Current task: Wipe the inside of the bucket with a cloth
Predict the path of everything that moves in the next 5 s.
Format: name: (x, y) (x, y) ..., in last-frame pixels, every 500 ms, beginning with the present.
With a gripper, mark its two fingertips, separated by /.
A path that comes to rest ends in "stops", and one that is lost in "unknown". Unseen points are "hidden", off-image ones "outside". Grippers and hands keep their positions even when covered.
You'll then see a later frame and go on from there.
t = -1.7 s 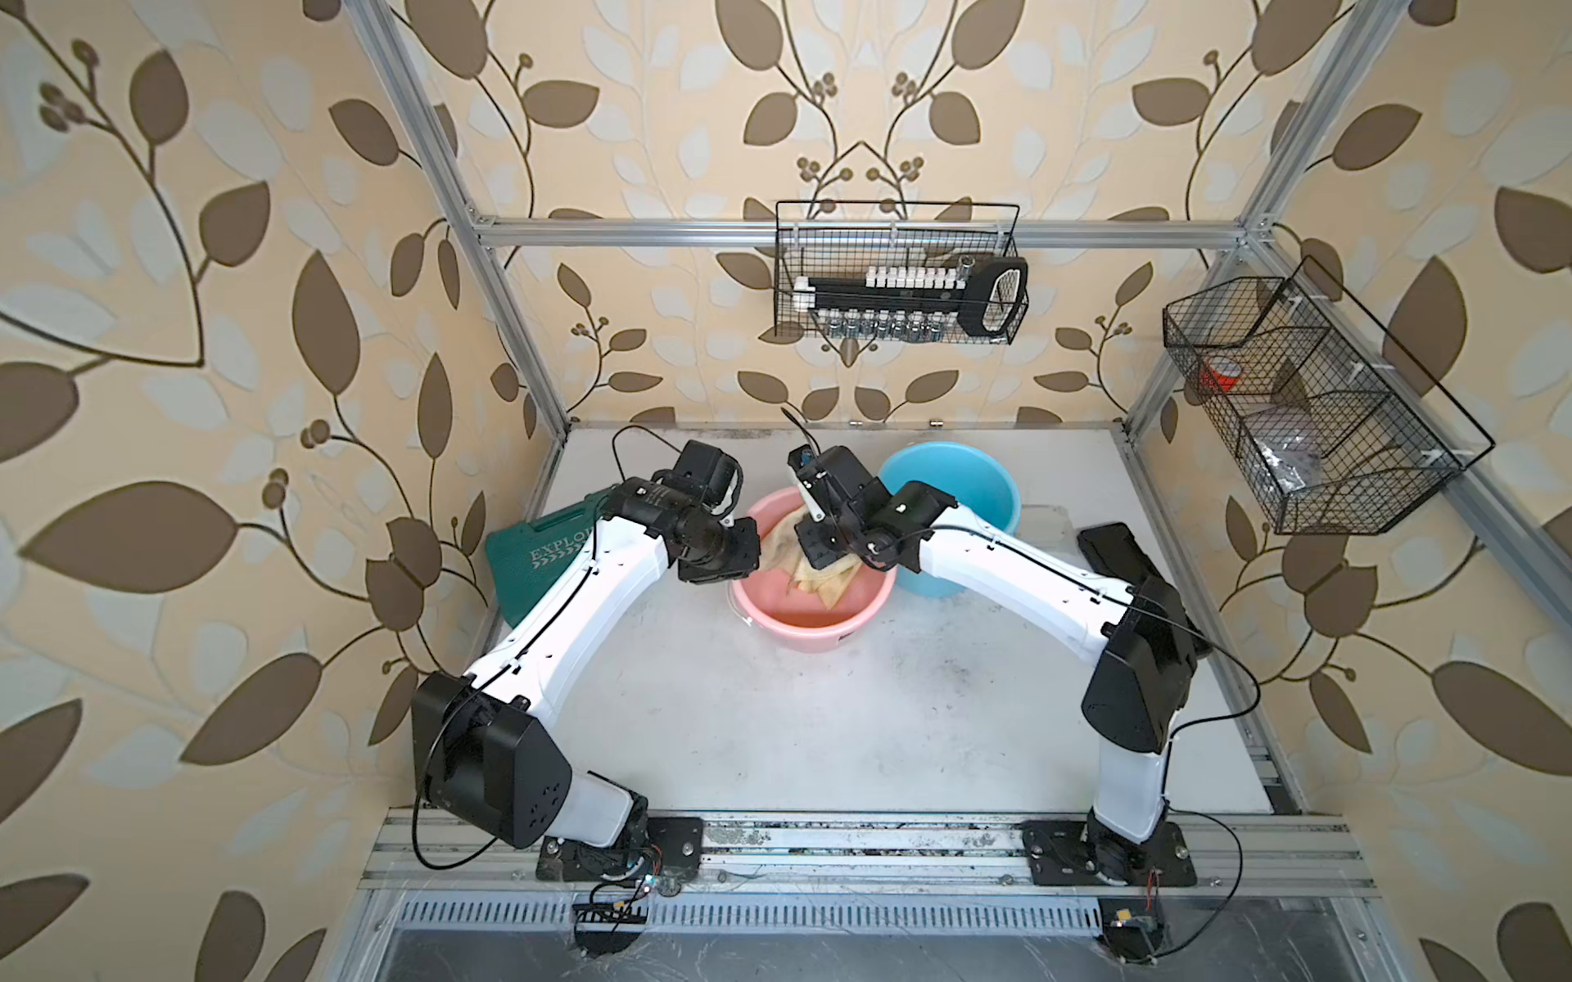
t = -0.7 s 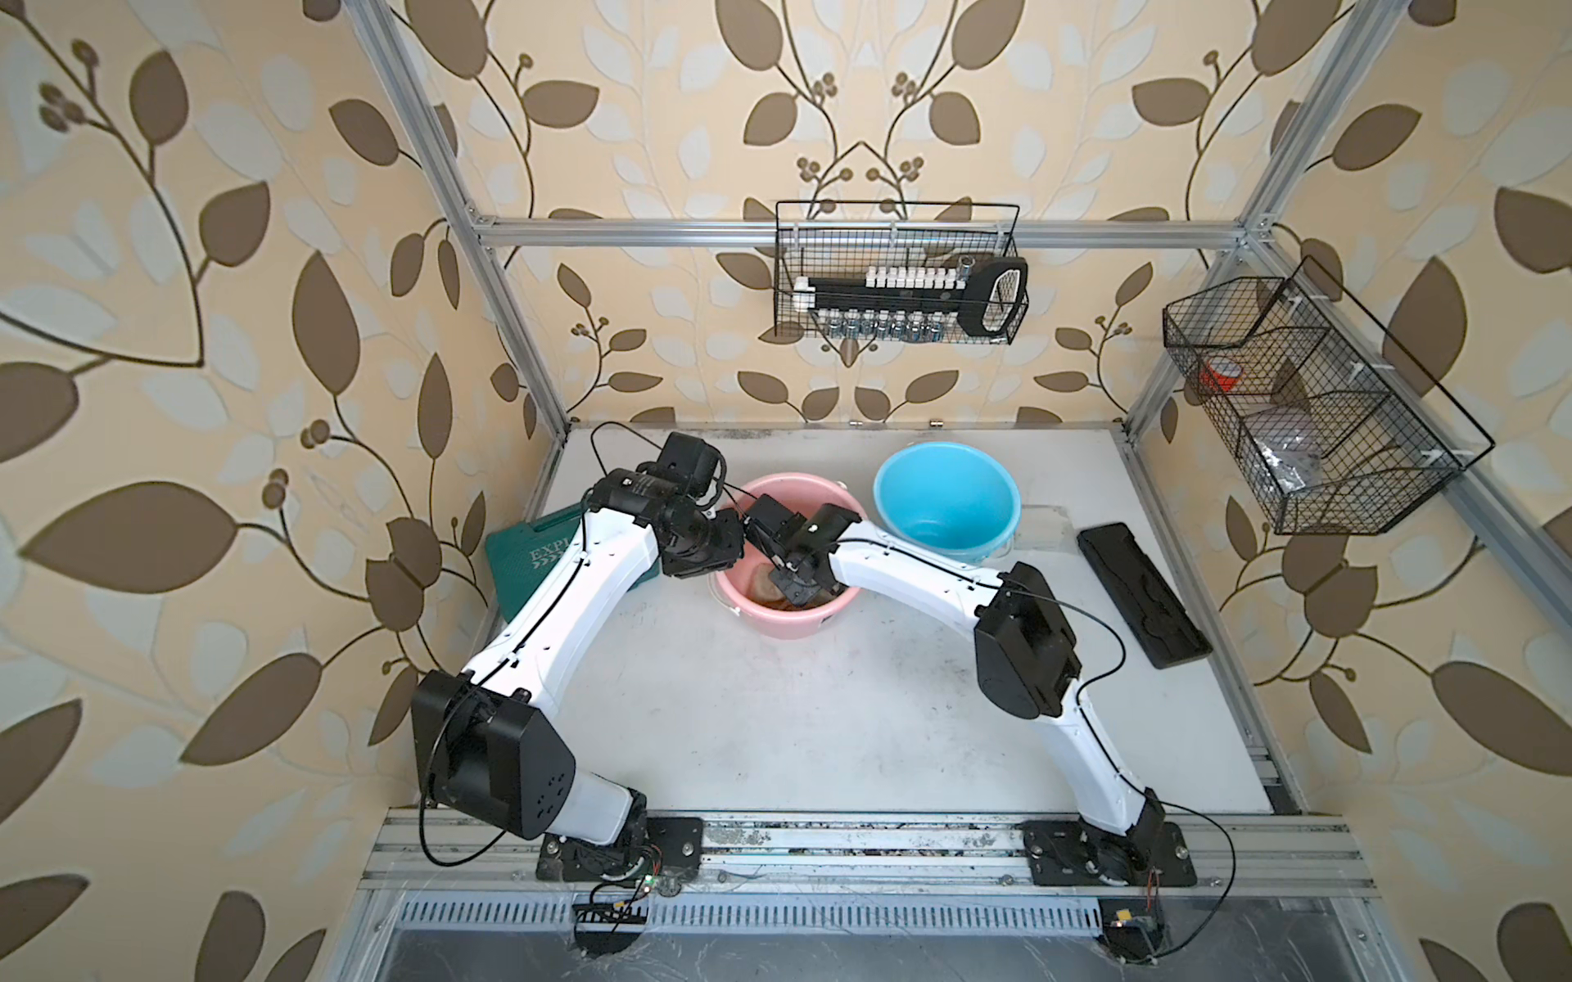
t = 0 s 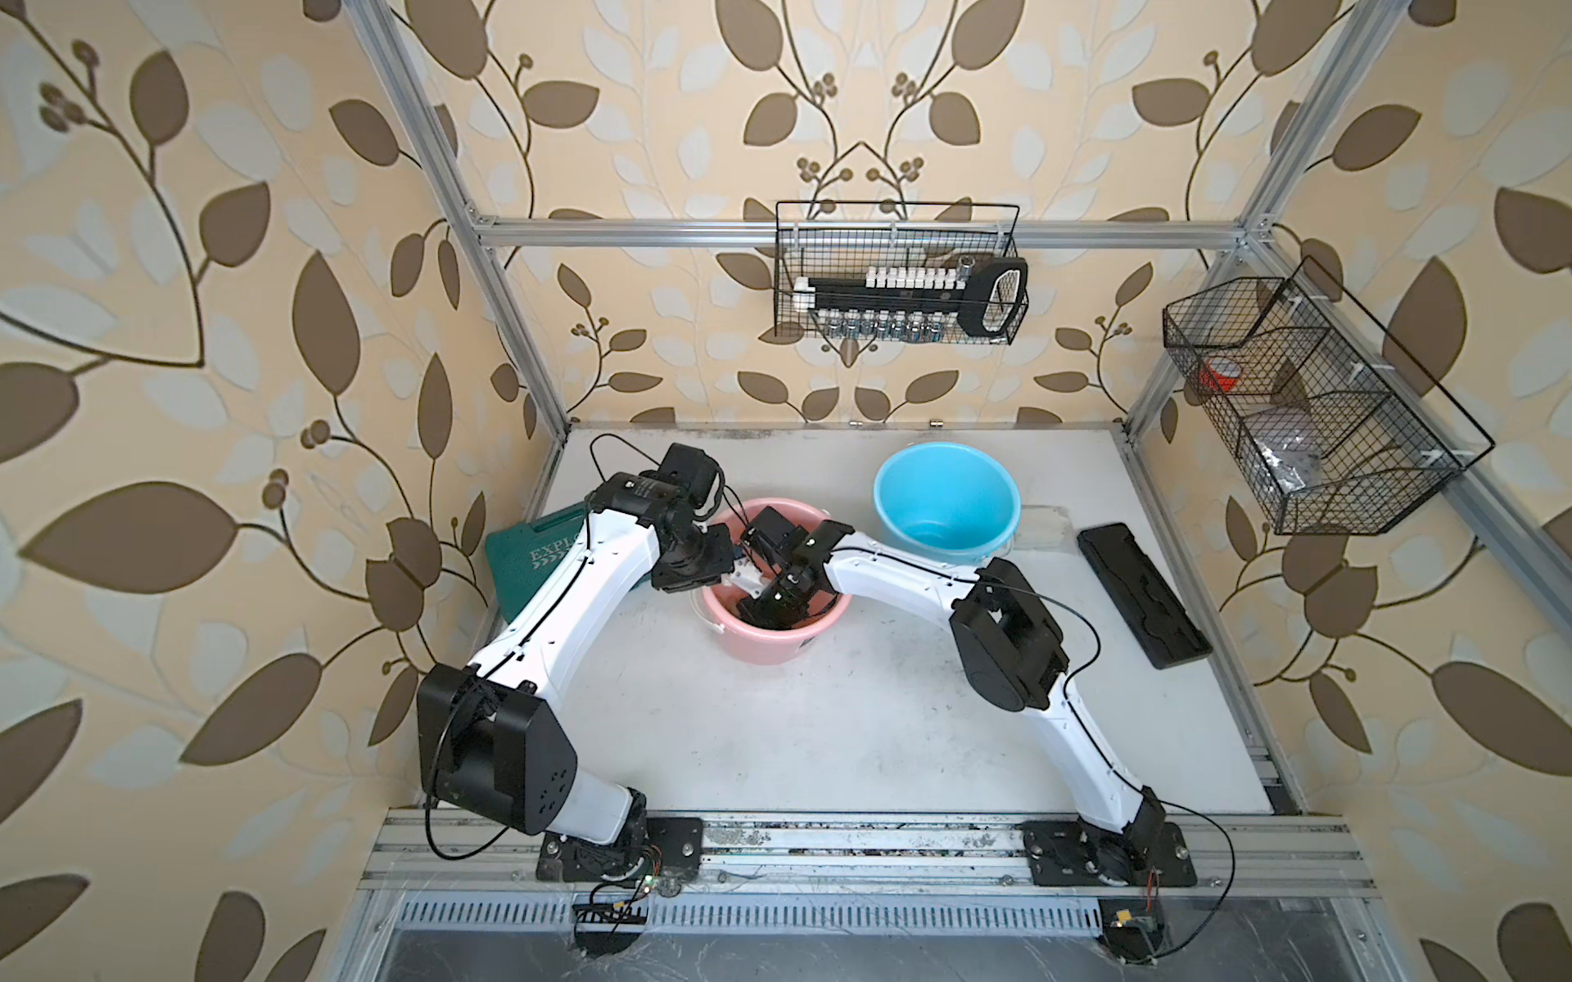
pale yellow cloth: hidden (776, 599) (803, 603) (786, 600) (767, 592) (758, 590) (757, 592) (763, 596) (817, 560) (801, 560) (789, 562)
robot's right gripper: (737, 648)/(739, 647) (753, 600)/(756, 599) (812, 594)/(815, 593) (818, 613)/(821, 612) (752, 617)/(755, 616) (745, 573)/(748, 573) (733, 582)/(735, 582) (767, 622)/(770, 621) (821, 570)/(824, 568) (798, 528)/(800, 526) (781, 521)/(784, 520)

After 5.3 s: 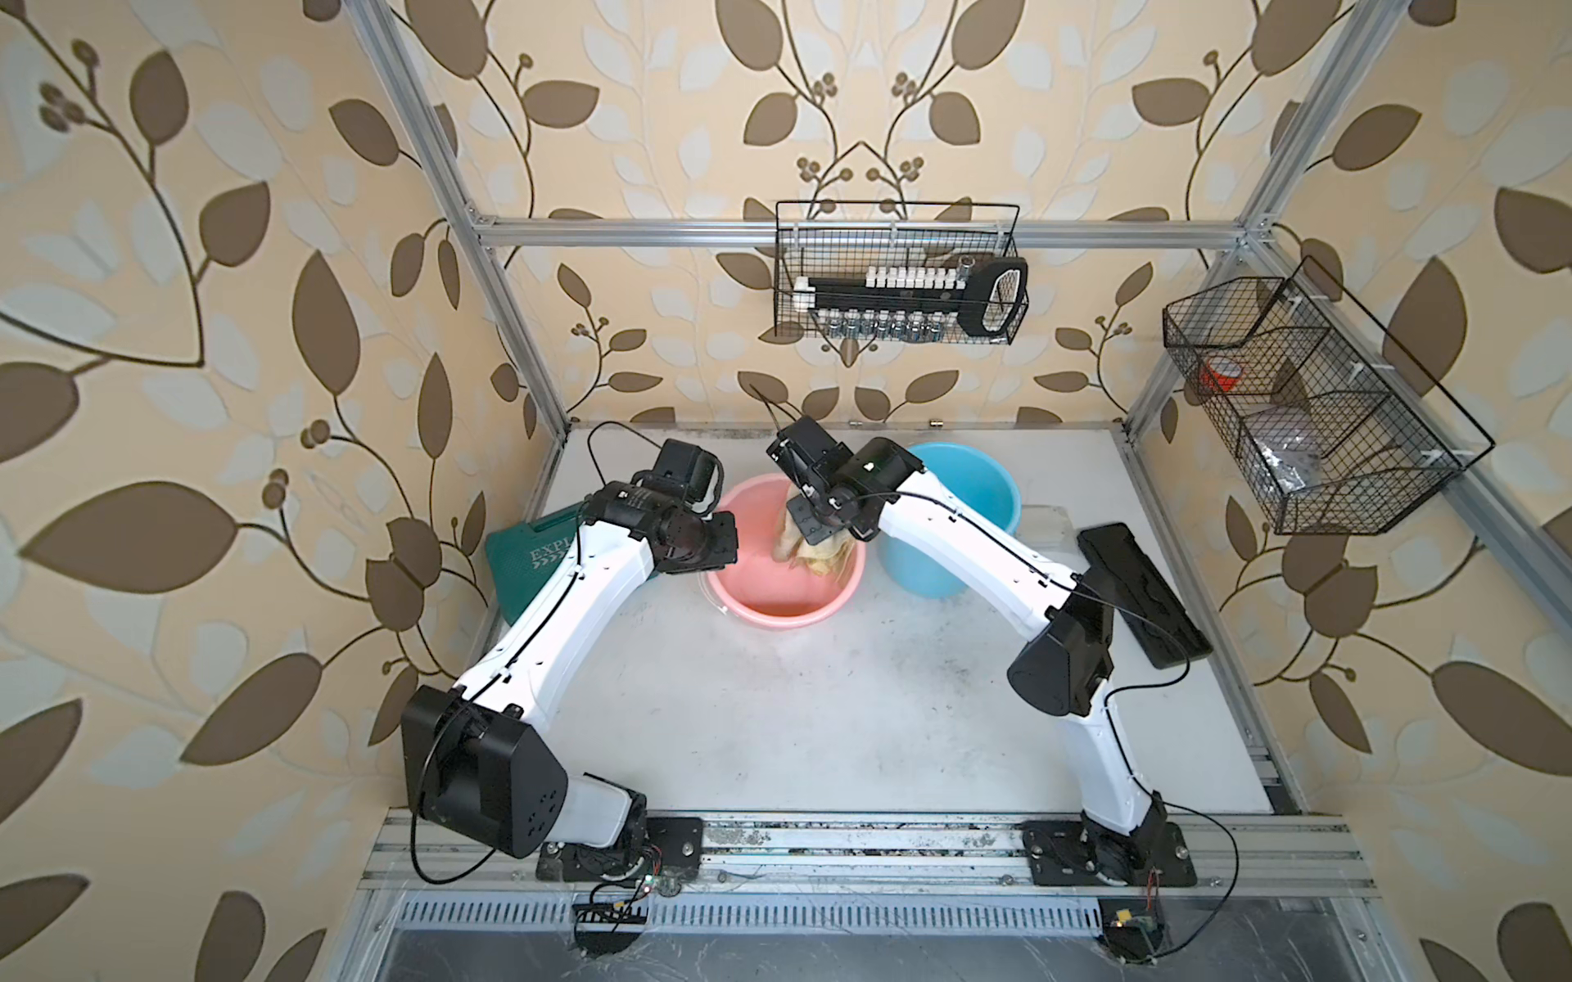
pale yellow cloth: (816, 543) (786, 599) (749, 597) (746, 638) (794, 650) (913, 653) (1054, 670) (1022, 658) stops
robot's left gripper: (714, 554)/(722, 553) (709, 557)/(717, 556) (701, 567)/(709, 566) (716, 556)/(724, 555) (720, 540)/(728, 539) (721, 532)/(729, 530) (733, 546)/(740, 544) (735, 546)/(742, 543) (718, 556)/(767, 537) (715, 551)/(772, 529) (626, 509)/(686, 477)
robot's right gripper: (823, 510)/(826, 509) (809, 606)/(812, 604) (755, 626)/(757, 625) (744, 642)/(746, 642) (811, 665)/(813, 664) (928, 641)/(931, 640) (1059, 663)/(1063, 664) (1027, 647)/(1031, 648) (1010, 640)/(1038, 649) (1016, 622)/(1081, 643) (1046, 555)/(1110, 581)

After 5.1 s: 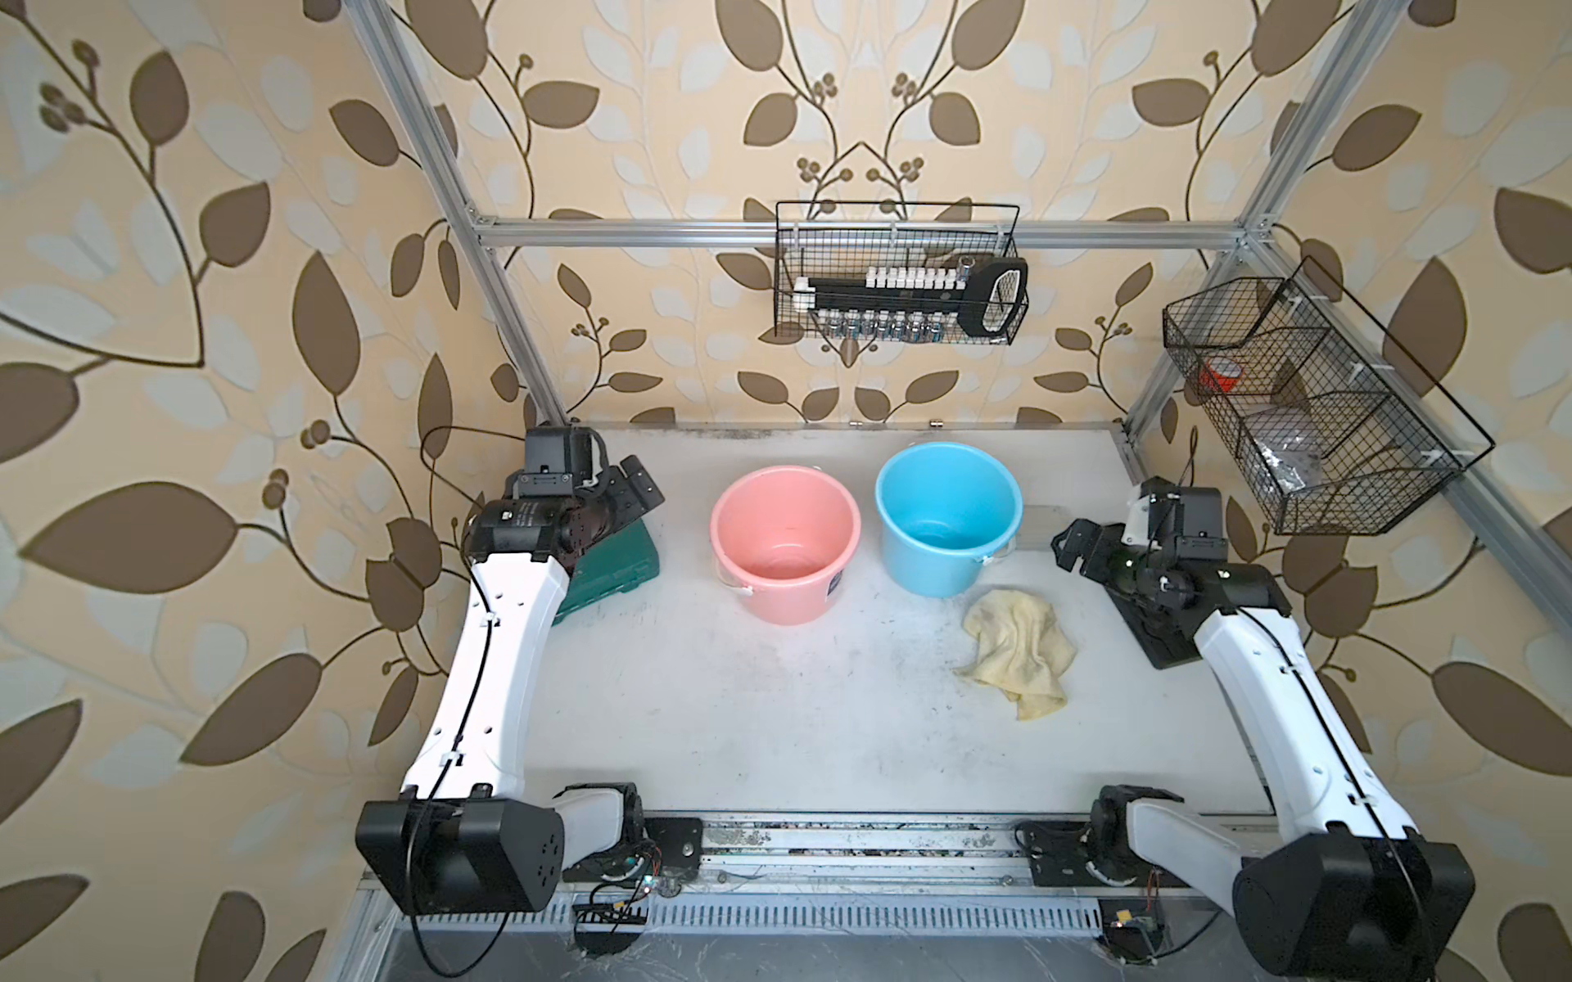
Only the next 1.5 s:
robot's left gripper: (591, 523)/(649, 485) (564, 600)/(616, 560) (593, 591)/(648, 566) (638, 579)/(695, 575)

